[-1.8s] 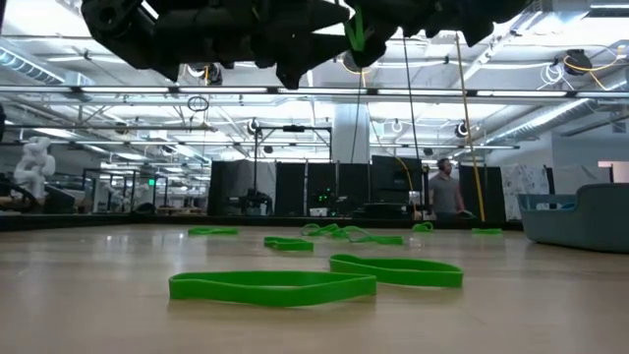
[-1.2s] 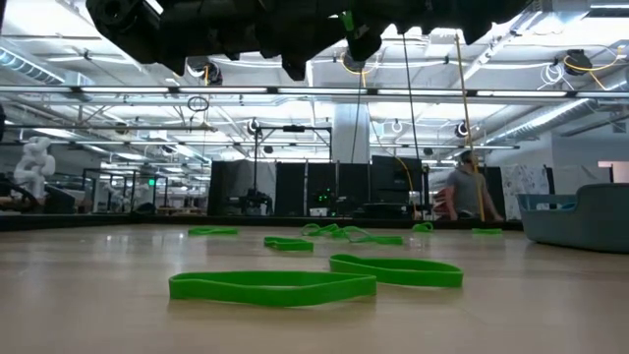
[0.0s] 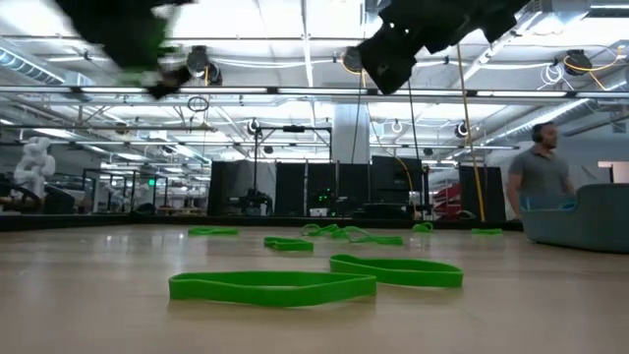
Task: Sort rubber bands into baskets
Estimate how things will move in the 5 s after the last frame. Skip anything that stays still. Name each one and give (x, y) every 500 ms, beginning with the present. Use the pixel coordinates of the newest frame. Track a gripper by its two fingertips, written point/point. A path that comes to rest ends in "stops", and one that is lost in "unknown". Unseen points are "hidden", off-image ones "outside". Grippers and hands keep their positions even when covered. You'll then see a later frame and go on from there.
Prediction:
green rubber band: (213, 232) (213, 232) (213, 232) (213, 232) (213, 232) (213, 232) (214, 232) (176, 189) (113, 120) hidden hidden
robot's left gripper: (151, 63)/(151, 62) outside outside outside (157, 125)/(144, 121) (231, 196)/(223, 199) (230, 232)/(223, 235) (213, 232)/(213, 232) (148, 108)/(148, 108) outside outside
robot's right gripper: (380, 20)/(360, 49) (367, 8)/(342, 38) (366, 5)/(341, 35) (366, 4)/(340, 34) (361, 10)/(337, 38) (364, 16)/(339, 42) (364, 15)/(338, 40) (356, 23)/(334, 46) (355, 20)/(333, 44) (348, 5)/(327, 31) outside/(325, 26)

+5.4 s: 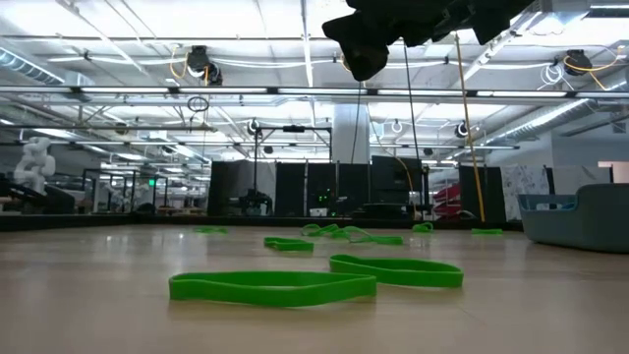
green rubber band: (272, 288) (272, 288) (272, 288) (272, 288) (272, 288) (272, 288) (237, 282) hidden hidden hidden hidden
robot's left gripper: outside outside (185, 78)/(165, 68) (238, 149)/(217, 142) (290, 226)/(231, 238) (282, 293)/(238, 316) (231, 268)/(228, 269) (55, 35)/(54, 35) outside outside outside
robot's right gripper: outside/(325, 26) (346, 0)/(325, 27) (359, 27)/(339, 54) (345, 39)/(330, 62) (355, 31)/(339, 61) (385, 1)/(359, 38) (367, 19)/(348, 50) (370, 22)/(351, 54) (368, 19)/(350, 51) stops

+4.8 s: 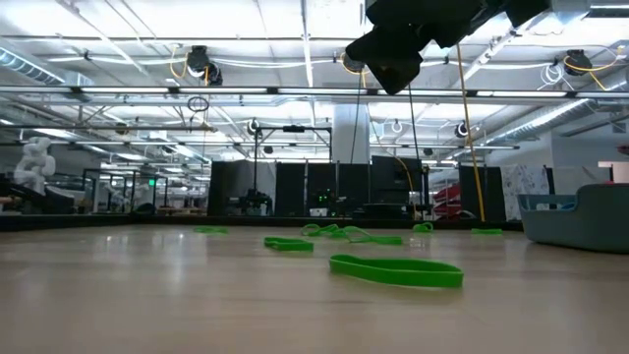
green rubber band: (319, 230) (319, 230) (319, 230) (319, 230) (319, 230) (318, 231) (316, 192) (185, 89) (18, 25) hidden hidden
robot's left gripper: outside outside (60, 59)/(42, 52) (274, 141)/(273, 139) (313, 202)/(315, 203) (314, 229)/(314, 229) (316, 208)/(316, 208) (235, 91)/(235, 91) outside outside outside
robot's right gripper: (368, 18)/(349, 50) (368, 18)/(349, 50) (373, 28)/(355, 60) (405, 128)/(394, 142) (432, 152)/(416, 162) (429, 150)/(413, 159) (427, 149)/(411, 158) (426, 147)/(411, 157) (412, 134)/(399, 146) (412, 134)/(399, 146) (395, 115)/(383, 130)

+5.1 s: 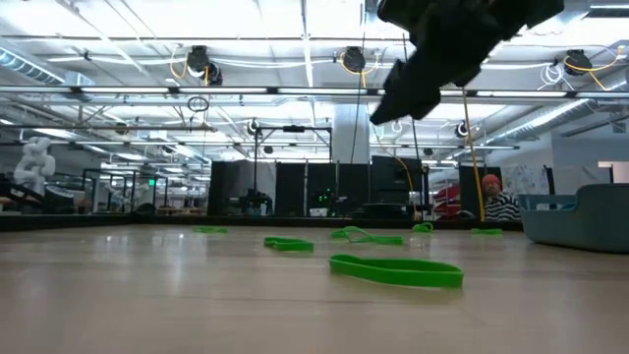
green rubber band: (423, 227) (423, 227) (423, 227) (423, 227) (426, 225) (430, 224) (395, 162) (351, 85) (345, 48) (339, 11) (335, 12)
robot's left gripper: outside (116, 122)/(95, 115) (255, 102)/(250, 101) (280, 104)/(277, 100) (284, 86)/(280, 82) (279, 98)/(273, 93) (286, 83)/(281, 75) (303, 96)/(300, 81) (327, 36)/(320, 14) stops
robot's right gripper: (385, 105)/(374, 121) (391, 96)/(384, 106) (437, 163)/(440, 160) (420, 196)/(432, 198) (417, 227)/(429, 227) (426, 229)/(427, 229) (394, 180)/(394, 180) (338, 72)/(338, 72) outside outside outside

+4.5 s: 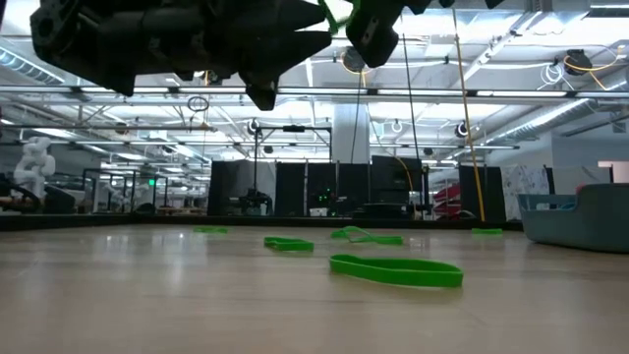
green rubber band: (339, 11) (335, 12) (330, 12) (324, 19) (317, 31) hidden hidden hidden hidden hidden hidden
robot's left gripper: (327, 33)/(319, 11) (327, 33)/(319, 10) (327, 40)/(321, 15) (326, 35)/(323, 22) (318, 38)/(318, 38) (82, 4)/(82, 4) outside outside outside (216, 78)/(201, 63) (275, 204)/(270, 206)
robot's right gripper: outside outside outside outside (313, 10)/(309, 27) (341, 37)/(331, 64) (345, 27)/(335, 56) (342, 23)/(332, 53) (343, 25)/(333, 54) (344, 27)/(332, 54) (346, 30)/(332, 55)

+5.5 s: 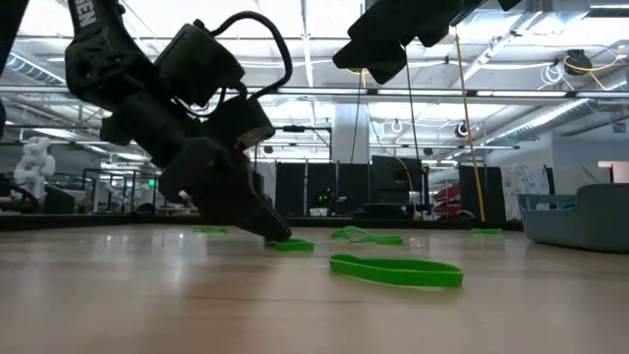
green rubber band: (289, 244) (288, 245) (199, 123) (8, 8) hidden hidden hidden hidden hidden hidden hidden
robot's left gripper: (288, 233)/(284, 235) (280, 241)/(280, 242) (225, 103)/(224, 103) outside outside outside outside (166, 134)/(162, 130) (248, 152)/(246, 150) (314, 192)/(313, 193) (339, 228)/(337, 230)
robot's right gripper: (349, 36)/(335, 60) (349, 36)/(335, 60) (353, 40)/(340, 66) (353, 39)/(341, 66) (350, 36)/(339, 64) (343, 25)/(332, 54) (342, 24)/(331, 52) (342, 23)/(329, 49) (381, 88)/(366, 107) (404, 137)/(394, 147) (413, 143)/(402, 152)

